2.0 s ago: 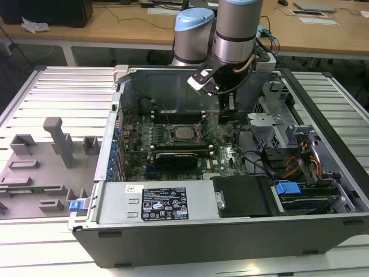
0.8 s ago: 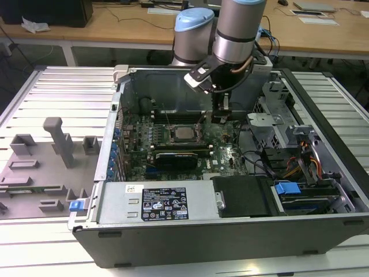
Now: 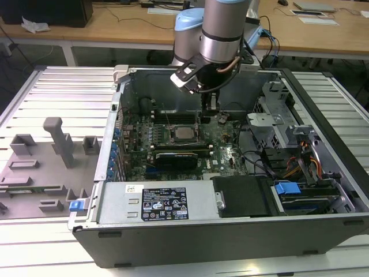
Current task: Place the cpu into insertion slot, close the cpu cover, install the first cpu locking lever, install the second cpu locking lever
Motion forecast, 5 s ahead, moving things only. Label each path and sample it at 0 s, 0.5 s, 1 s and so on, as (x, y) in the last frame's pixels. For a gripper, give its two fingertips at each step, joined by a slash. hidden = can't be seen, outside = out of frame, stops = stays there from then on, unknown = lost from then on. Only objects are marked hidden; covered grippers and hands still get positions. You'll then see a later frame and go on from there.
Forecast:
metal cpu cover: (195, 128) (186, 133) stops
metal cpu locking lever: (198, 130) (186, 140) stops
gripper: (205, 122)/(205, 122) (204, 122)/(204, 122) (201, 122)/(201, 122) (194, 124)/(194, 124) (187, 127)/(187, 127) stops

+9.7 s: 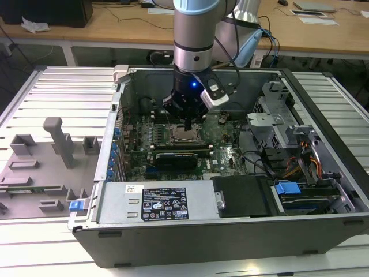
gripper: (187, 128)/(187, 128) (186, 129)/(186, 129) (182, 130)/(182, 130) (179, 130)/(179, 131) (175, 132)/(175, 132) stops

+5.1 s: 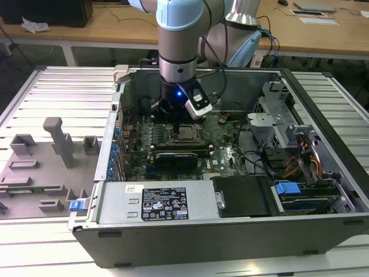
gripper: (176, 131)/(176, 131) (176, 130)/(176, 130) (178, 130)/(177, 130) (181, 130)/(181, 130) (184, 130)/(184, 130) (185, 129)/(184, 129) (185, 126)/(185, 126) stops

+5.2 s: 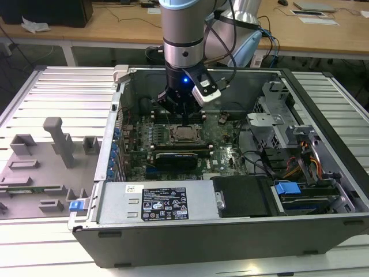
metal cpu locking lever: (167, 115) (167, 115) (167, 115) (167, 115) (167, 115) (167, 115) (167, 115) (167, 115) (167, 115) (167, 115) (175, 118)
gripper: (185, 123)/(185, 123) (182, 123)/(182, 123) (175, 123)/(174, 123) (167, 123)/(166, 124) (165, 124)/(164, 124) (164, 122)/(164, 122) (164, 120)/(164, 120) (161, 115)/(161, 115) (160, 110)/(160, 110) (160, 108)/(160, 108) (168, 108)/(168, 108)

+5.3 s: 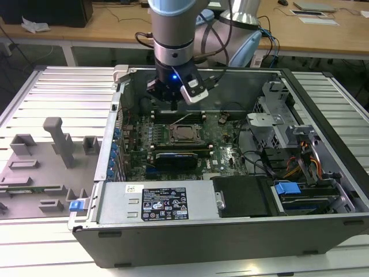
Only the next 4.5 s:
gripper: (174, 108)/(174, 108) (179, 109)/(178, 109) (182, 109)/(182, 109) (185, 109)/(184, 109) (186, 109)/(186, 109) (186, 110)/(186, 110) (186, 111)/(186, 111) (186, 114)/(186, 114) stops

